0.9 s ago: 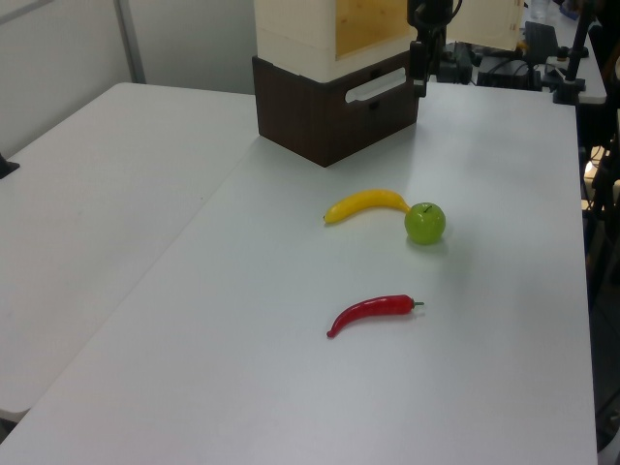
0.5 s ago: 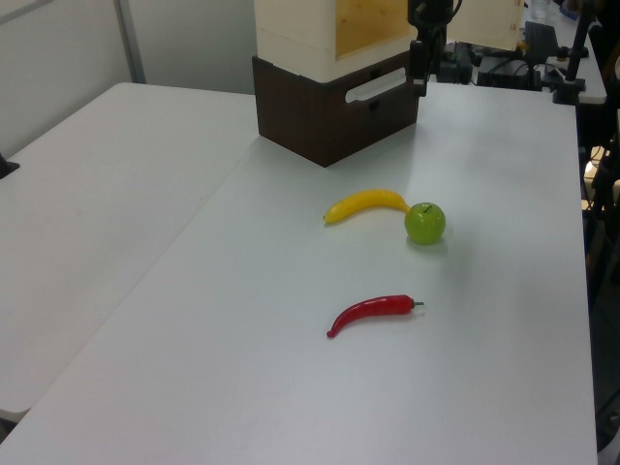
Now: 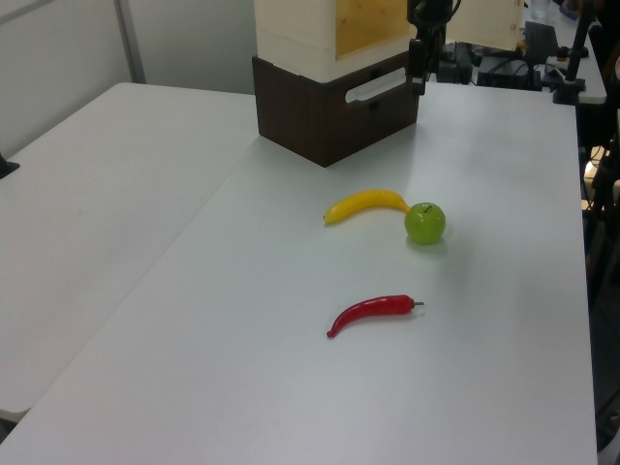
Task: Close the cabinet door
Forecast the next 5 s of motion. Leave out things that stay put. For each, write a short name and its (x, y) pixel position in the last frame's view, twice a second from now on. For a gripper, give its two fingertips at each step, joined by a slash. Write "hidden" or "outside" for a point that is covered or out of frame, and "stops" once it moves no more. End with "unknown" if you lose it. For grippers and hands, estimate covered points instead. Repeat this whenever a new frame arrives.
cream cabinet door: (467, 12) (467, 12) (467, 12) (467, 12) (467, 12) (467, 12) (467, 12) (465, 13) (442, 19) (395, 20) (380, 17)
gripper: (432, 74)/(419, 95) (428, 85)/(422, 95) (428, 81)/(428, 81) (443, 25)/(443, 25) outside outside outside outside outside outside outside

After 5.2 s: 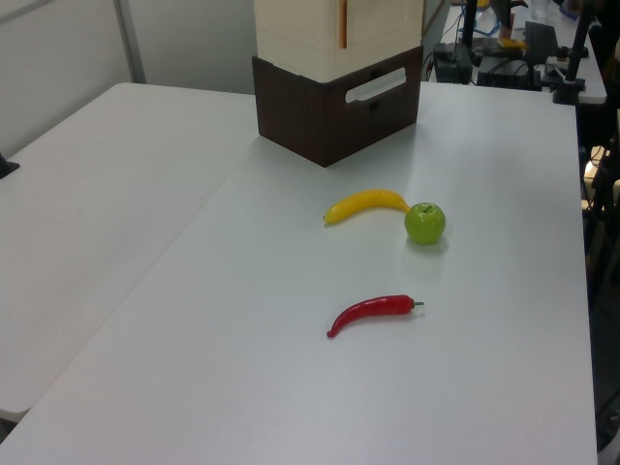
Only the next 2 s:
gripper: outside (395, 38)/(395, 38) (404, 80)/(403, 81) (429, 86)/(426, 91) (438, 74)/(426, 93)

